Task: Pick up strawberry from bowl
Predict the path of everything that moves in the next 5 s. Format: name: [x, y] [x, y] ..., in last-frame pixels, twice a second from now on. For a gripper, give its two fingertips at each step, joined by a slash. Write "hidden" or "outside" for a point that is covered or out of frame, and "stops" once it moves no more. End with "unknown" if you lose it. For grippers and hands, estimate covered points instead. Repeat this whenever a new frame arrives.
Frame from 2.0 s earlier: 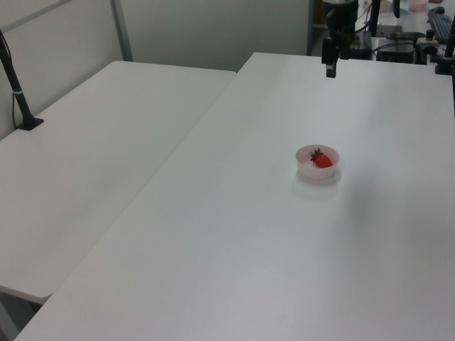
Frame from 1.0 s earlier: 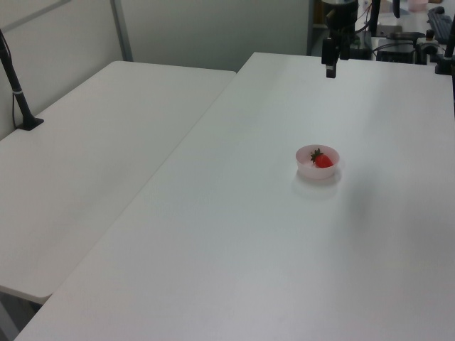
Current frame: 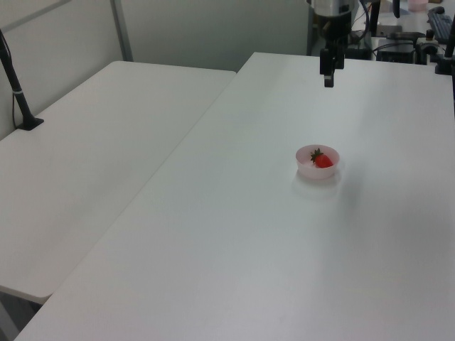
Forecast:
gripper: [339, 69]/[330, 86] [325, 97]/[318, 110] [321, 124]/[317, 134] [316, 133]/[318, 143] [311, 148]/[319, 158] [310, 152]/[320, 161] [312, 156]/[323, 165] [314, 161]/[322, 167] [315, 162]/[320, 166] [312, 155]/[317, 159] [314, 151]/[326, 161]

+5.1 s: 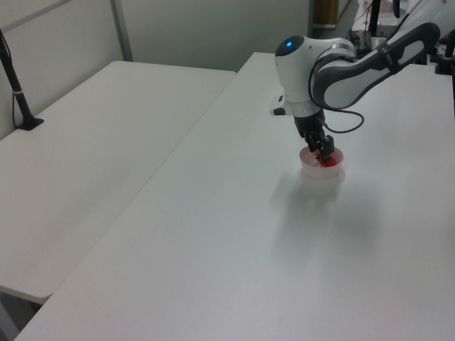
gripper: [314, 151]/[326, 161] [315, 155]/[326, 164] [315, 159]/[324, 166] [317, 160]/[320, 163] [317, 149]/[323, 154] [317, 150]/[327, 158] [322, 153]/[333, 160] [324, 153]/[330, 158] [323, 153]/[329, 158] [318, 150]/[323, 155] [315, 146]/[324, 155]

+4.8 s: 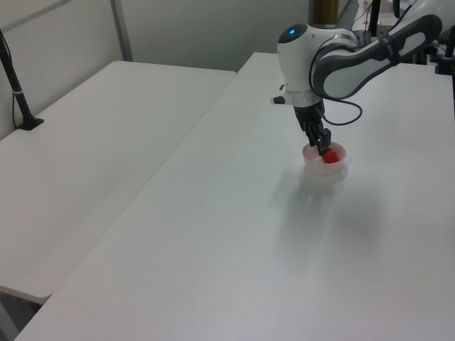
gripper: [315, 146]/[322, 153] [316, 149]/[328, 159] [319, 148]/[333, 158] [321, 150]/[333, 157] [321, 148]/[331, 154] [320, 145]/[325, 149] [318, 141]/[332, 151] [323, 141]/[332, 153] [328, 140]/[328, 153] [331, 138]/[322, 150] [333, 137]/[321, 148]

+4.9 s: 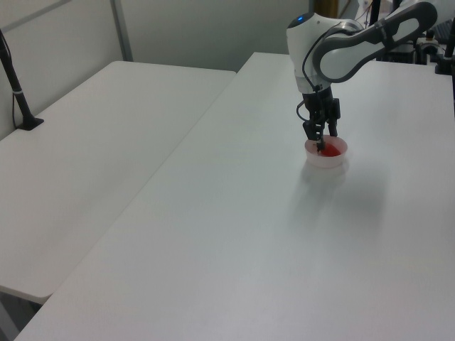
red strawberry: [328, 149] [328, 149] [327, 149] [324, 148] [322, 142] [322, 126] [320, 116] stops
gripper: [334, 137]/[322, 148] [331, 142]/[319, 153] [333, 148]/[320, 160] [329, 150]/[320, 159] [325, 145]/[317, 152] [323, 127]/[317, 135] [321, 114]/[316, 122] [322, 114]/[316, 122] [321, 101]/[309, 117] [324, 81]/[312, 98] [332, 65]/[321, 82]

